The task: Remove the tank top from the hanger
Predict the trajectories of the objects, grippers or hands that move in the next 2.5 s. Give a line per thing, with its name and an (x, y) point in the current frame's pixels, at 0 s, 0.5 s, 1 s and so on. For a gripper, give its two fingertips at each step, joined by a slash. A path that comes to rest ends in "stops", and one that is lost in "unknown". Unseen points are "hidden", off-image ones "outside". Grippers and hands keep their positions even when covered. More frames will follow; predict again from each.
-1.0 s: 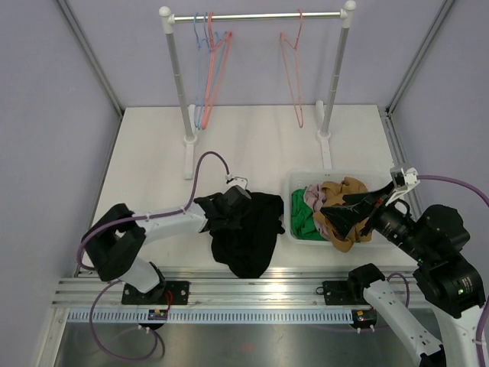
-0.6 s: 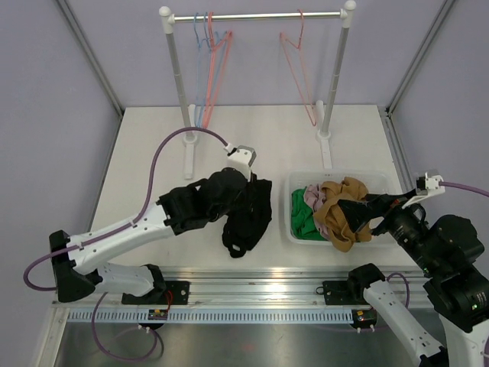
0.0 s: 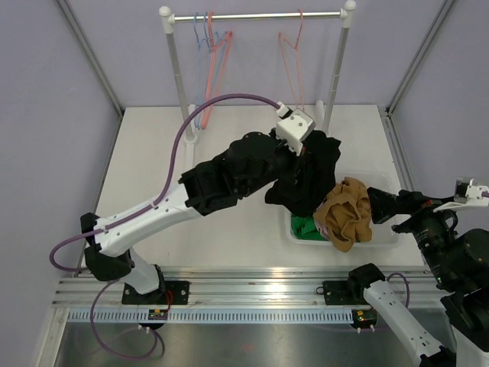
black tank top: (307, 174) (336, 197) (336, 206) (333, 205) stops
robot's left gripper: (310, 153)/(310, 153) (343, 189)/(343, 189) (338, 221)/(339, 222) (321, 181)/(345, 199) (213, 171)/(245, 176) (125, 196)/(157, 188)
robot's right gripper: (371, 187)/(401, 189) (375, 188)/(405, 191) (352, 192)/(382, 193) (367, 195)/(398, 196) (361, 195)/(395, 197) (364, 201)/(397, 204)

